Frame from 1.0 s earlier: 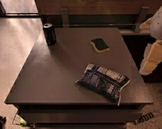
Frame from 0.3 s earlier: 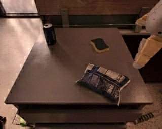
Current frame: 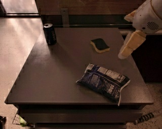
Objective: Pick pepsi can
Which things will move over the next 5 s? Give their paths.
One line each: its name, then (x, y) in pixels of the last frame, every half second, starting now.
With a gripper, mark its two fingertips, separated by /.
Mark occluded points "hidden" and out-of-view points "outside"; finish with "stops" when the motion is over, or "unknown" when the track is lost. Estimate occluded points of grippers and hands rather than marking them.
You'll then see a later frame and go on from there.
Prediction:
dark blue Pepsi can: (50, 35) (50, 35) (50, 35) (50, 35) (50, 35) (50, 35) (50, 35) (50, 34) (50, 34) (47, 33) (45, 34)
robot gripper: (121, 57)/(125, 18) (97, 48)/(106, 16) (77, 41)/(90, 15) (72, 40)/(87, 15) (69, 40)/(84, 16) (63, 39)/(76, 16) (56, 38)/(69, 16) (51, 36)/(60, 21) (45, 34)/(52, 25) (43, 34)/(48, 26) (41, 34)/(46, 26)

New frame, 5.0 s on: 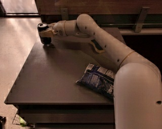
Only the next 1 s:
dark blue Pepsi can: (45, 34) (45, 30) (47, 21)
robot gripper: (41, 34)/(46, 26) (41, 30)/(47, 22) (42, 22)/(49, 12)

